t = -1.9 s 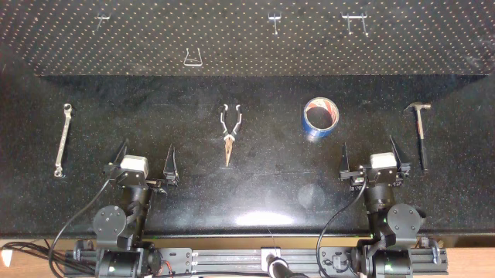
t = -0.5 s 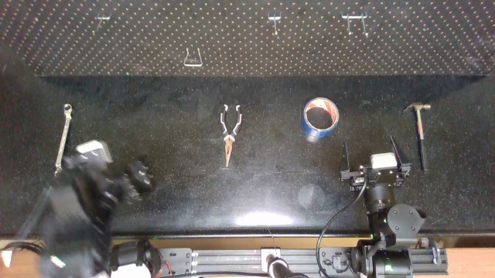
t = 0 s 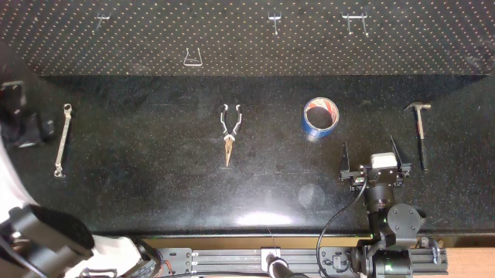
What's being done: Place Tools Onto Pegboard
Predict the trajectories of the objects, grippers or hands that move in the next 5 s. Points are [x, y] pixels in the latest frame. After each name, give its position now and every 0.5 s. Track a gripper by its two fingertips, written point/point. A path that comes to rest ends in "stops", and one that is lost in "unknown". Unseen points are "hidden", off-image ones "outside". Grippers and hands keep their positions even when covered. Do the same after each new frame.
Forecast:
silver wrench: [63, 141] [63, 141] [67, 141] [71, 134] [82, 101] [109, 74] [100, 68] [103, 60] [108, 55] [114, 48] [117, 44]
robot's left gripper: outside/[48, 140] [36, 139]/[73, 137] [50, 147]/[85, 145] [69, 122]/[69, 122] [92, 108]/[93, 108] [110, 85]/[111, 85] [100, 79]/[101, 79] [103, 71]/[103, 71] [99, 67]/[114, 66] [156, 157]/[196, 152] [208, 116]/[245, 115]

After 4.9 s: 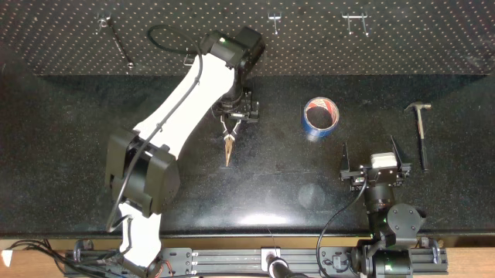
needle-nose pliers: [230, 133] [230, 133] [230, 133] [230, 133] [231, 133] [229, 130] [197, 54] [188, 44] [187, 53] [190, 58] [196, 56]
robot's left gripper: [208, 117]/[246, 120] [216, 126]/[251, 120] [211, 117]/[246, 117] [215, 120]/[249, 119] [222, 120]/[242, 119] [222, 119]/[241, 118] [175, 21]/[201, 14] [161, 39]/[185, 31] [173, 40]/[195, 34] [167, 54]/[200, 42] [115, 126]/[154, 123]

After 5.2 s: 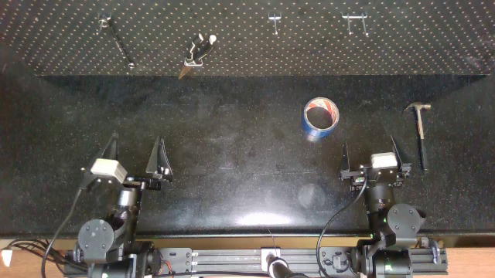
blue tape roll: [320, 117] [320, 117] [320, 117] [320, 117] [320, 117] [320, 117] [320, 117] [320, 118] [319, 118] hidden [297, 82]
robot's left gripper: [116, 134]/[158, 137] [122, 142]/[162, 143] stops
robot's right gripper: [344, 143]/[386, 137] [344, 143]/[386, 137] [344, 146]/[385, 140] [296, 99]/[330, 109] [303, 79]/[338, 88] [308, 85]/[347, 92] [285, 102]/[320, 100] [279, 109]/[312, 108] [277, 122]/[309, 119] [293, 114]/[295, 114] [261, 71]/[263, 71]

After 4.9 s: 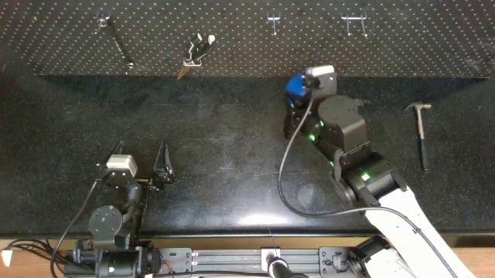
blue tape roll: [305, 94] [264, 36] [262, 22] [269, 31] [272, 33] stops
robot's right gripper: [275, 87]/[277, 87] [240, 29]/[241, 29] [239, 13]/[241, 13] [235, 18]/[248, 20] [232, 30]/[246, 34] [276, 76]/[291, 82] [401, 137]/[421, 144] [423, 145]/[458, 154] [414, 147]/[445, 147] [411, 142]/[442, 141] [408, 147]/[438, 148]

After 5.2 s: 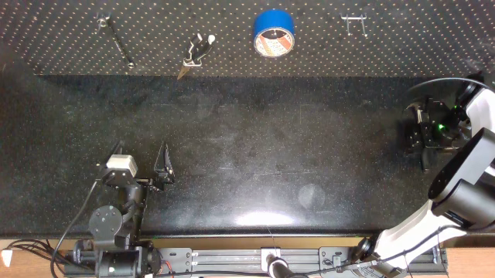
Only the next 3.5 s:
claw hammer: [421, 134] [422, 134] [415, 101] [389, 71] [358, 42] [352, 40] stops
robot's right gripper: [412, 148]/[434, 148] [424, 143]/[425, 143] [409, 109]/[411, 109] [348, 58]/[349, 58] [340, 53]/[342, 53] [346, 67]/[380, 64] [365, 138]/[407, 137] [336, 144]/[376, 137]

